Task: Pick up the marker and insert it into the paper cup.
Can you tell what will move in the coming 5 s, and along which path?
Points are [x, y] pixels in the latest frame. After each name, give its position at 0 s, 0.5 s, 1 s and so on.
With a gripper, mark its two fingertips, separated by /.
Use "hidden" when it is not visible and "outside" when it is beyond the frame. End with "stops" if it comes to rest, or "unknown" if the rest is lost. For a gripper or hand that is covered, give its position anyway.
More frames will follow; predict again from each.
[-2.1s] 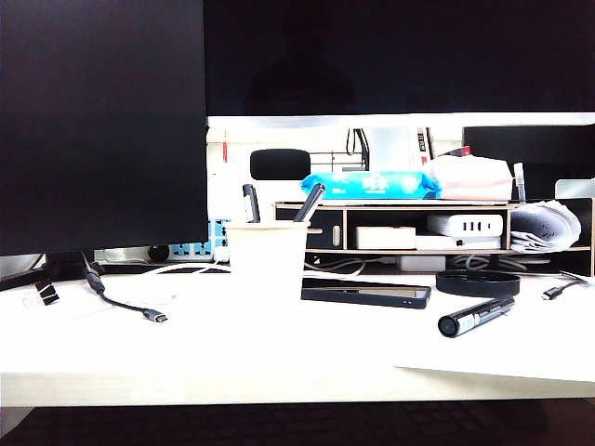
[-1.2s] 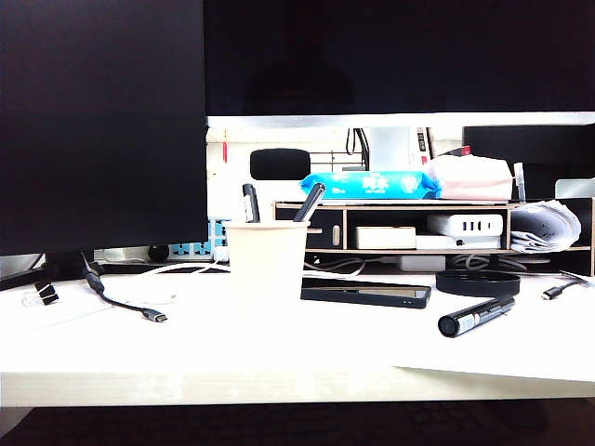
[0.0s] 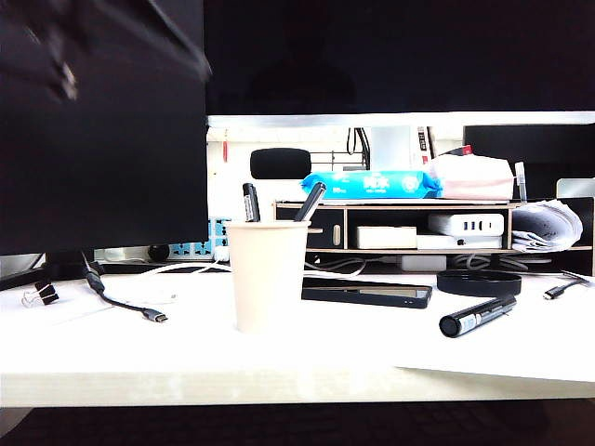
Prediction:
robot's left gripper: [204, 71]/[204, 71] [221, 133]/[221, 133] [221, 132]/[221, 132] stops
robot's right gripper: outside outside [520, 122]/[521, 123] [498, 172]/[499, 173] [480, 257]/[481, 258] [475, 264]/[490, 269] [469, 276]/[495, 284] [475, 289]/[500, 296] [473, 309]/[499, 316] [471, 308]/[496, 314] [466, 312]/[490, 319]

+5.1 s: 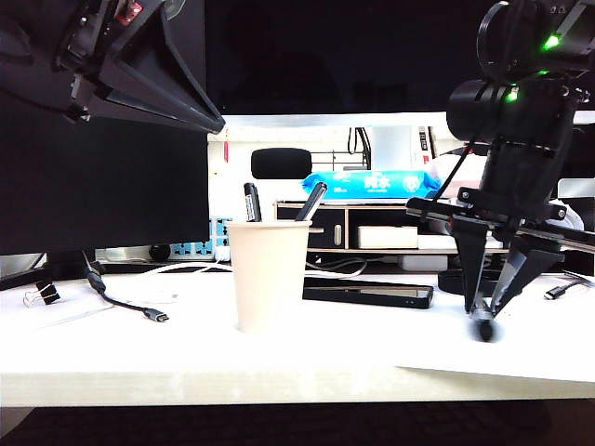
black marker with barcode label: [481, 318] [485, 318] [466, 303] [423, 244] [362, 157] [301, 127] [262, 127] [239, 138] [235, 129] [246, 116] [263, 126]
robot's left gripper: [223, 129]/[223, 129] [223, 129]/[223, 129] [223, 129]/[223, 129] [223, 129]/[223, 129] [225, 125]/[225, 125] [225, 125]/[225, 125] [225, 125]/[225, 125] [224, 125]/[224, 125] [212, 115]/[212, 115] [196, 54]/[196, 54] [188, 67]/[188, 67]
robot's right gripper: [467, 314]/[489, 320] [469, 315]/[486, 320] [459, 310]/[473, 315] [413, 265]/[425, 271] [357, 156]/[365, 165] [265, 110]/[273, 118] [257, 124]/[265, 131] [223, 129]/[233, 136] [221, 106]/[231, 114] [238, 118]/[249, 125] [248, 114]/[259, 119]

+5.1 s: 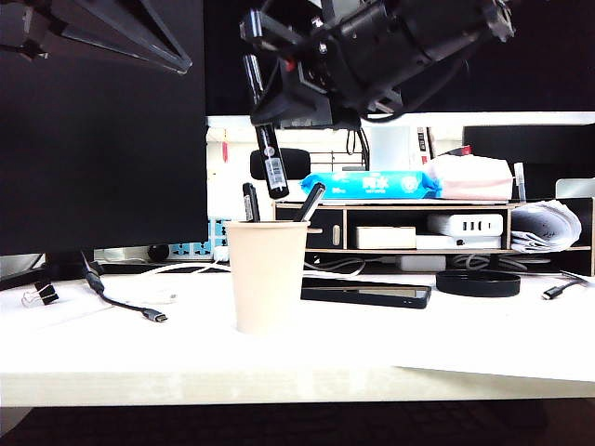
black marker with barcode label: [266, 127] [267, 129] [262, 143] [257, 158] [253, 183] [252, 253] stops
robot's left gripper: [188, 67]/[188, 67] [187, 69]/[187, 69] [187, 69]/[187, 69] [187, 69]/[187, 69] [187, 69]/[187, 69] [187, 69]/[187, 69] [187, 69]/[187, 69] [180, 45]/[180, 45] outside outside outside
robot's right gripper: [251, 118]/[262, 122] [255, 120]/[266, 124] [236, 133]/[247, 136] [239, 152]/[251, 155] [237, 151]/[253, 156] [237, 152]/[254, 157] [254, 86]/[262, 90] [326, 15]/[327, 16] outside [371, 48]/[372, 49] [371, 49]/[372, 49]

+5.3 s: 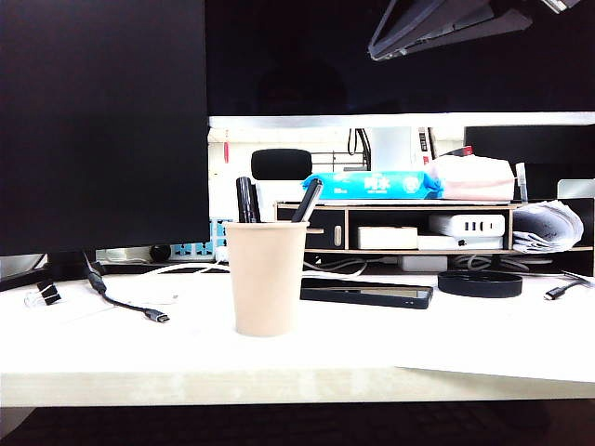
robot's right gripper: [371, 49]/[372, 50] [371, 49]/[372, 50] [371, 50]/[372, 50] [371, 49]/[372, 50] [371, 49]/[372, 50] [371, 49]/[372, 50] [371, 49]/[372, 50] [371, 49]/[372, 50] [375, 44]/[376, 45] [514, 9]/[516, 10] outside

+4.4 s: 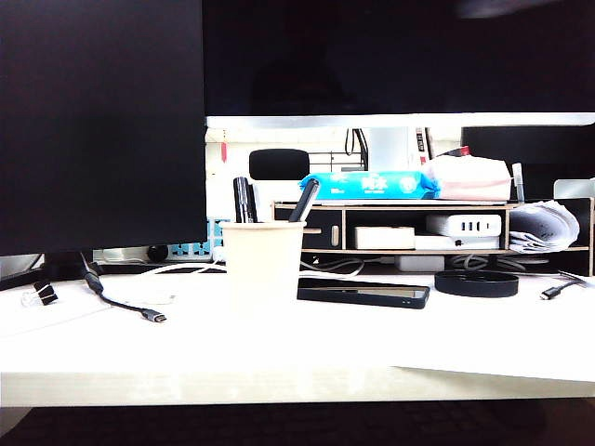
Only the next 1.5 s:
robot's right gripper: [487, 9]/[488, 9] outside stops

